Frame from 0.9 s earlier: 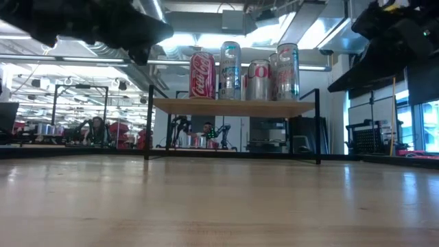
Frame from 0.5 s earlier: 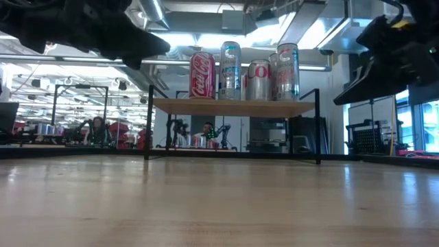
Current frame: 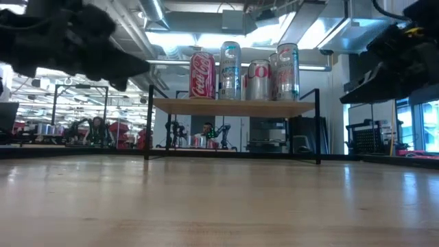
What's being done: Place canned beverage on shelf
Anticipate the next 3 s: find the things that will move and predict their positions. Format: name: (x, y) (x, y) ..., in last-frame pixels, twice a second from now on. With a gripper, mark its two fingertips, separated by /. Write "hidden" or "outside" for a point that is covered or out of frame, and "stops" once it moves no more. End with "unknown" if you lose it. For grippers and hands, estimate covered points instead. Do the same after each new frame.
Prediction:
robot's left gripper: (152, 68)/(152, 68) (135, 58)/(135, 58) (121, 54)/(120, 54) (109, 56)/(108, 56) stops
robot's right gripper: (342, 99)/(342, 99) (351, 71)/(351, 72) (353, 65)/(352, 66) (348, 70)/(347, 71) stops

